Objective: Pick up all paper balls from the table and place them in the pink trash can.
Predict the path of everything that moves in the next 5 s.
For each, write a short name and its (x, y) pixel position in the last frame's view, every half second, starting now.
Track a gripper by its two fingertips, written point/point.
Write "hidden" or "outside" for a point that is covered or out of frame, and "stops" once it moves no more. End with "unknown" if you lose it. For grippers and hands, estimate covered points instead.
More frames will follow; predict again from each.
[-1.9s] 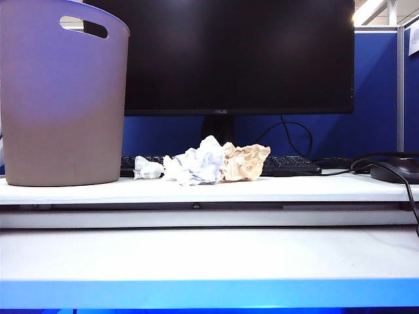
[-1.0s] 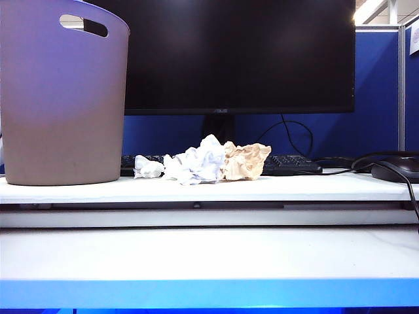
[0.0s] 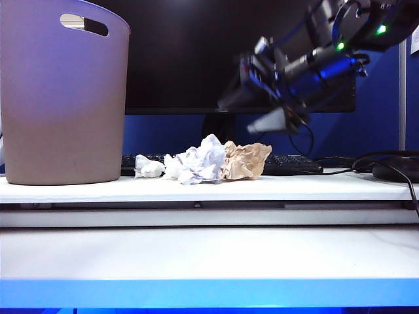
pink trash can: (64, 92) (64, 92) (64, 92) (64, 92) (64, 92) (64, 92) (64, 92) (61, 90) (45, 89) stops
brown paper ball: (243, 162) (224, 124) (206, 86) hidden hidden hidden hidden hidden hidden hidden hidden
large white paper ball: (202, 162) (203, 161) (204, 159) (206, 160) (206, 160) (206, 160) (208, 162) (199, 81) (171, 10) hidden hidden
large white paper ball: (191, 162) (182, 157) (173, 151) (178, 155) (179, 157) (179, 158) (183, 158) (184, 158) (184, 158) (184, 158) (189, 160)
small white paper ball: (177, 168) (173, 168) (169, 168) (168, 167) hidden hidden hidden (168, 167) stops
small white paper ball: (148, 168) (142, 168) (136, 168) (136, 167) hidden hidden (136, 167) stops
robot's left gripper: outside outside (91, 11)/(92, 10) (176, 145)/(188, 139) (190, 170)/(220, 164) (191, 175)/(220, 170) (204, 170)/(205, 170) (207, 92)/(207, 92) outside outside outside
robot's right gripper: (220, 101)/(249, 126) (234, 156)/(256, 167) (223, 93)/(225, 94) outside outside outside/(118, 6) outside (230, 58)/(259, 77) (208, 114)/(237, 133) (166, 123)/(197, 136) (177, 156)/(204, 162)

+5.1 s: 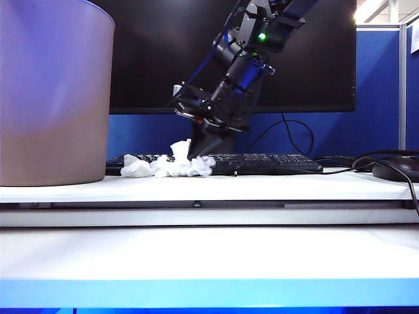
large white paper ball: (191, 160) (183, 55) hidden hidden hidden hidden hidden hidden hidden hidden hidden
small white paper ball: (168, 167) (168, 167) (168, 167) (168, 167) (168, 167) (166, 168) (156, 168) (154, 150) hidden hidden hidden
robot's right gripper: (187, 159)/(194, 160) (185, 58)/(186, 59) outside outside outside/(179, 6) (153, 137)/(186, 152) (154, 162)/(173, 168) (161, 110)/(163, 110) outside (167, 1)/(204, 17) (128, 133)/(162, 145)

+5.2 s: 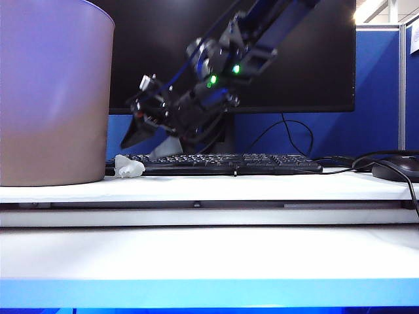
small white paper ball: (129, 167) (118, 167) (115, 167) (117, 167) (117, 167) (116, 165) (130, 78) hidden hidden hidden hidden
robot's right gripper: (121, 143)/(150, 155) (119, 158)/(133, 164) (143, 132)/(144, 133) (133, 134)/(156, 145) (112, 148)/(134, 161) (111, 166)/(127, 175) (150, 80)/(152, 81) outside outside outside outside

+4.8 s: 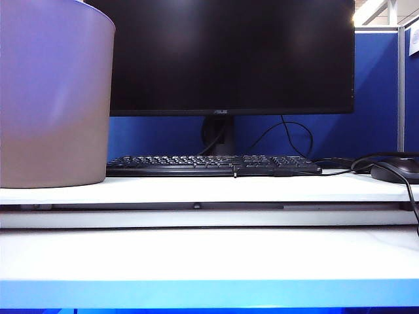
robot's right gripper: outside outside outside outside outside outside outside (397, 0)/(399, 2) (396, 12)/(398, 13) (396, 13)/(398, 15) outside

